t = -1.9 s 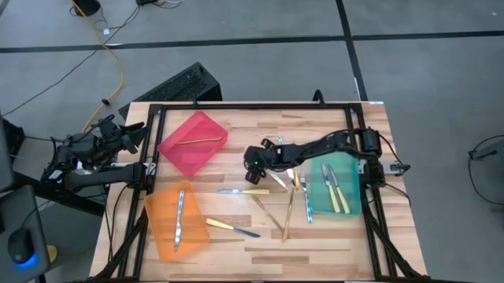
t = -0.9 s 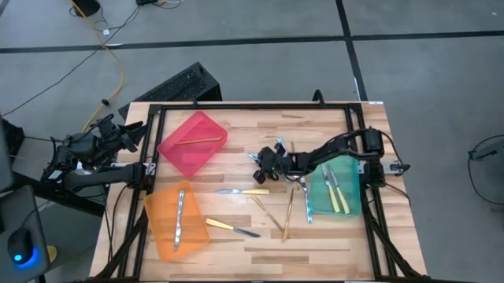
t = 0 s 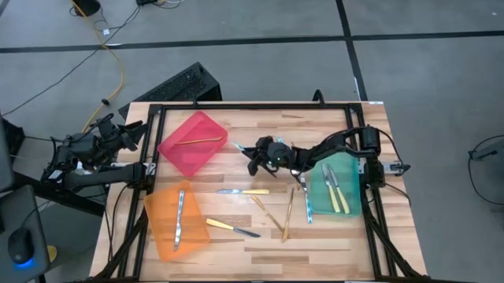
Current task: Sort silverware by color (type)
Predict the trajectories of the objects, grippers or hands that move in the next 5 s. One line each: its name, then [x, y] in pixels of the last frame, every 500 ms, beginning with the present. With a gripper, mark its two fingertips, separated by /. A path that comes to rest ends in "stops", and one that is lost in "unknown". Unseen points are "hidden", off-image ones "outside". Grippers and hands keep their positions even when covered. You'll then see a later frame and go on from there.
silver knife with shiny blue handle: [254, 158] [233, 156] [221, 167] [218, 178] [202, 190] [191, 195] [179, 198] [178, 204] [177, 209] [180, 215] [186, 219]
robot's right gripper: [242, 151]/[243, 150] [219, 150]/[220, 148] [204, 167]/[204, 165] [205, 187]/[203, 184] [189, 203]/[188, 201] [181, 209]/[180, 207] [163, 197]/[162, 195] [163, 204]/[163, 202] [164, 202]/[164, 201] [165, 213]/[165, 211] [169, 222]/[168, 219]

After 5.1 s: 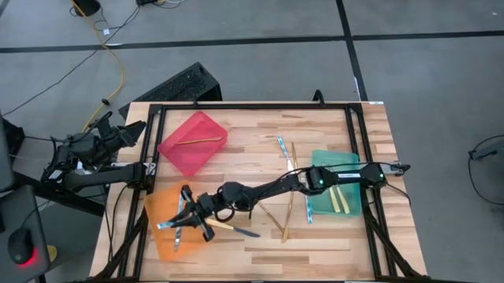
silver knife with shiny blue handle: [187, 220] [186, 216] [188, 212] [192, 211] [194, 210] [196, 209] [197, 209] [198, 209] [199, 207] [200, 204] [201, 201]
robot's right gripper: [171, 227]/[170, 225] [174, 234]/[173, 232] [182, 226]/[180, 224] [185, 228]/[183, 227] [190, 225]/[188, 225] [193, 226]/[191, 226] [194, 226]/[192, 226] [194, 225]/[192, 225] [194, 223]/[192, 223] [194, 222]/[192, 221] [197, 223]/[188, 219]

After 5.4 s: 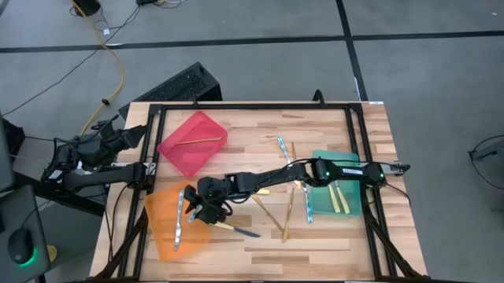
silver knife with shiny blue handle: [202, 199] [203, 195] [192, 186] [194, 201] [196, 216] [196, 222] [194, 222] [184, 219] [178, 220] stops
robot's right gripper: [193, 219]/[185, 213] [193, 215]/[191, 214] [186, 210]/[184, 210] [184, 238]/[182, 237] [187, 237]/[184, 236] [187, 236]/[183, 234] [187, 235]/[182, 232] [188, 235]/[181, 230] [177, 215]/[170, 206] [212, 161]/[213, 150] [267, 177]/[269, 168]

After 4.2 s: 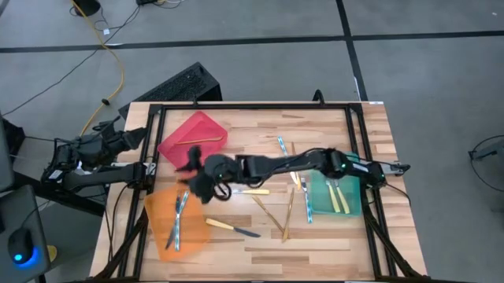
thin wooden knife: [270, 216] [270, 216] [270, 216] [270, 216] [273, 214] [273, 212] [269, 209] [249, 200] [231, 192] [220, 185] [209, 178]
thin wooden knife: [288, 215] [288, 215] [288, 215] [288, 215] [292, 214] [296, 213] stops
robot's right gripper: [178, 183]/[175, 172] [238, 163]/[240, 153] [276, 196]/[279, 187] [267, 215]/[271, 206] [268, 213]/[270, 210] [268, 210]/[268, 210] [263, 205]/[263, 205] [245, 198]/[245, 197] [224, 191]/[225, 190] [213, 182]/[213, 182] [195, 173]/[195, 173]

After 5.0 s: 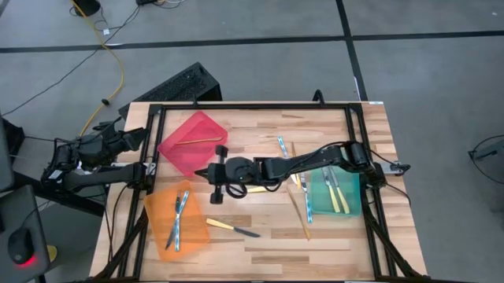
thin wooden knife: [209, 178] [201, 162] [192, 146] [184, 130] [185, 137] [191, 145] hidden hidden hidden [197, 153] [196, 152]
robot's right gripper: [195, 173]/[195, 173] [190, 145]/[190, 145] [190, 123]/[190, 123] [184, 128]/[184, 128] [184, 135]/[184, 134] [188, 143]/[188, 143] [193, 146]/[193, 146] [200, 151]/[200, 151] [199, 152]/[199, 151] [198, 152]/[198, 150] [197, 153]/[197, 148]

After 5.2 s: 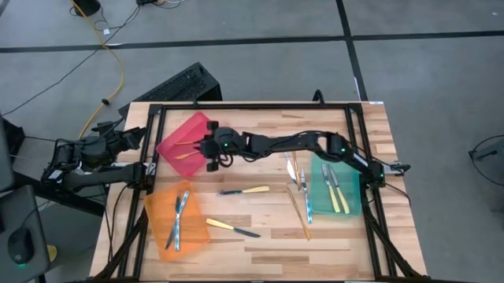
robot's right gripper: [194, 147]/[194, 142] [218, 146]/[218, 140] [282, 175]/[284, 170] [291, 218]/[294, 213] [265, 206]/[265, 200] [257, 198]/[257, 194] [256, 185]/[257, 181] [256, 187]/[257, 176] [253, 193]/[254, 182] [256, 191]/[257, 184] [256, 189]/[257, 185]

